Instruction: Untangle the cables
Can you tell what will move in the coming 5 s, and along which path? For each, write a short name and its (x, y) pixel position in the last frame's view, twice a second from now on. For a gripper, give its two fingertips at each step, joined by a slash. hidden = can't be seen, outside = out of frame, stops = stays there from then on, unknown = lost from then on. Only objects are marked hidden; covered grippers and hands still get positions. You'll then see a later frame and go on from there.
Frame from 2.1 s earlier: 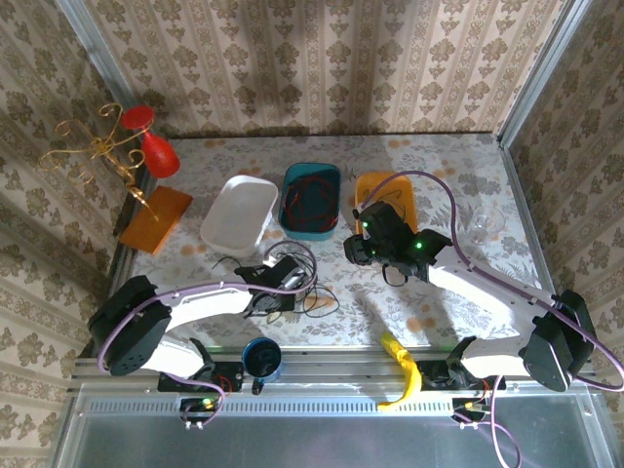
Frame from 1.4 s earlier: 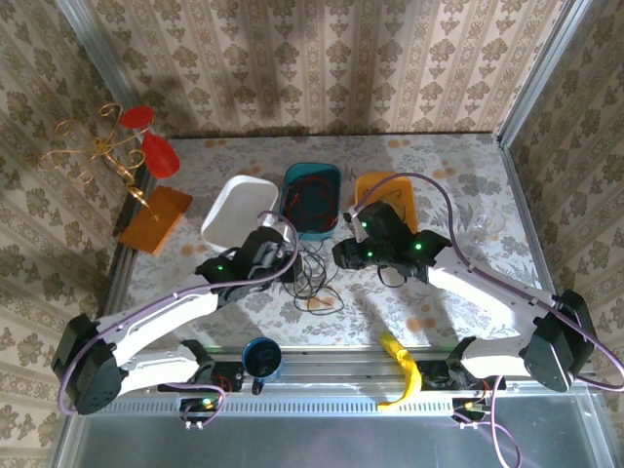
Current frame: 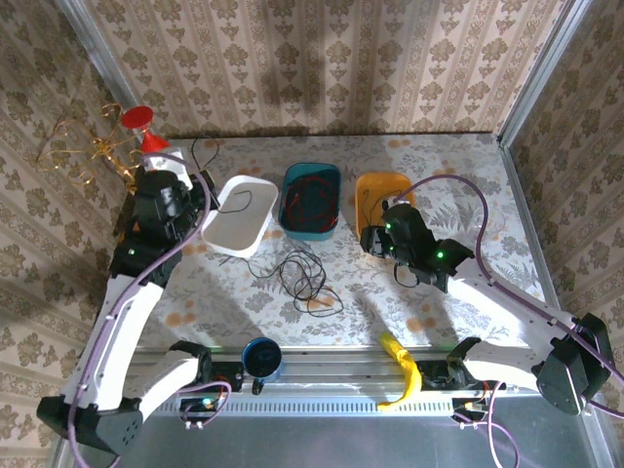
black cable: (215, 183) (237, 206) (247, 210) stops
black cable: (301, 270) (301, 270) (301, 270) (301, 270) (301, 270) (302, 270) (307, 271) (304, 258) (246, 224) (231, 225) (235, 229)
left gripper: (209, 200)/(211, 196) (230, 216)/(230, 212) (248, 216)/(248, 207) (306, 229)/(316, 211) (299, 286)/(316, 278) (296, 295)/(309, 290) (301, 286)/(307, 284) (294, 259)/(297, 256) (241, 229)/(243, 225) (238, 230)/(239, 221) (269, 241)/(276, 223)
right gripper: (363, 235)/(366, 250) (365, 236)/(368, 252) (365, 237)/(368, 252) (366, 240)/(369, 255) (366, 240)/(369, 256) (367, 241)/(370, 256) (374, 239)/(377, 255) (383, 236)/(386, 252) stops

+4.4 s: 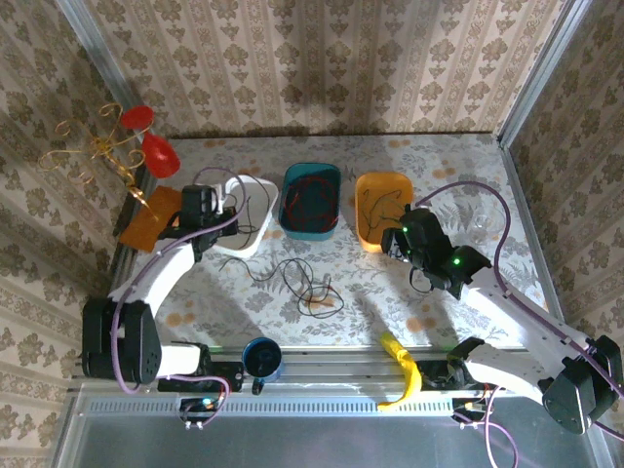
black cable: (311, 291) (311, 291) (311, 291) (312, 291) (316, 288) (316, 288) (315, 286) (315, 283) (313, 262) (252, 227) (243, 221)
left gripper: (232, 230)/(233, 224) (260, 227)/(264, 209) (306, 294)/(322, 281) (320, 297)/(334, 290) (321, 290)/(329, 287) (318, 291)/(325, 289) (316, 293)/(322, 291) (316, 293)/(322, 290) (304, 270)/(307, 266) (246, 228)/(248, 222) (246, 215)/(261, 205)
right gripper: (383, 236)/(386, 252) (383, 236)/(386, 252) (383, 236)/(386, 252) (383, 236)/(386, 252) (384, 236)/(387, 252) (384, 236)/(387, 252) (384, 236)/(387, 252) (388, 235)/(391, 251) (400, 235)/(402, 251) (396, 236)/(398, 251) (391, 238)/(393, 252)

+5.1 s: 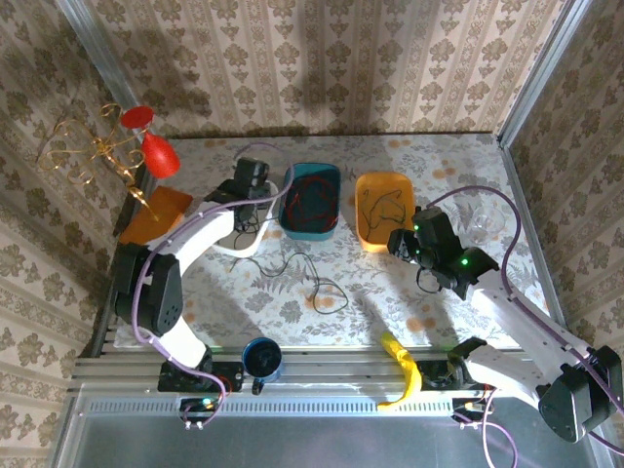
black cable: (299, 277) (299, 277) (298, 275) (297, 272) (292, 264) (272, 238) (256, 217) stops
left gripper: (250, 214)/(268, 203) (311, 267)/(326, 259) (319, 272)/(331, 266) (315, 265)/(322, 261) (305, 253)/(310, 249) (275, 218)/(278, 214) (251, 192)/(253, 187) (250, 194)/(253, 190) (249, 196)/(253, 193) (250, 198)/(254, 196) (254, 200)/(259, 198)

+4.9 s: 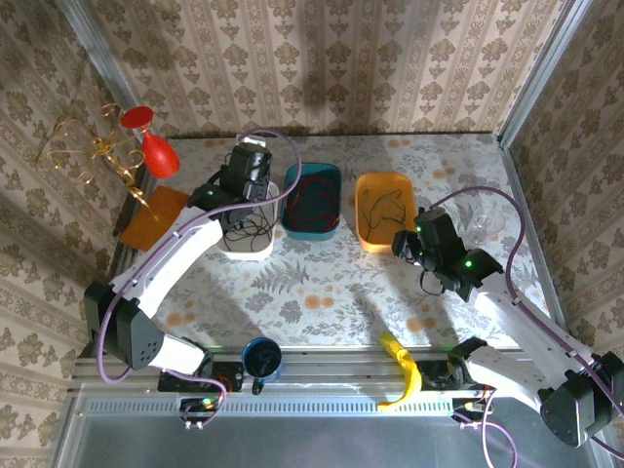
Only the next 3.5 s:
left gripper: (254, 200)/(259, 198) (252, 199)/(256, 196) (244, 204)/(254, 202) (258, 204)/(277, 202) (175, 220)/(191, 216) (157, 268)/(173, 264) (162, 257)/(177, 256) (168, 240)/(180, 240)
right gripper: (394, 239)/(396, 254) (395, 239)/(397, 254) (395, 239)/(397, 254) (397, 239)/(399, 254) (422, 232)/(423, 247) (460, 234)/(456, 252) (445, 224)/(443, 242) (414, 223)/(415, 237)

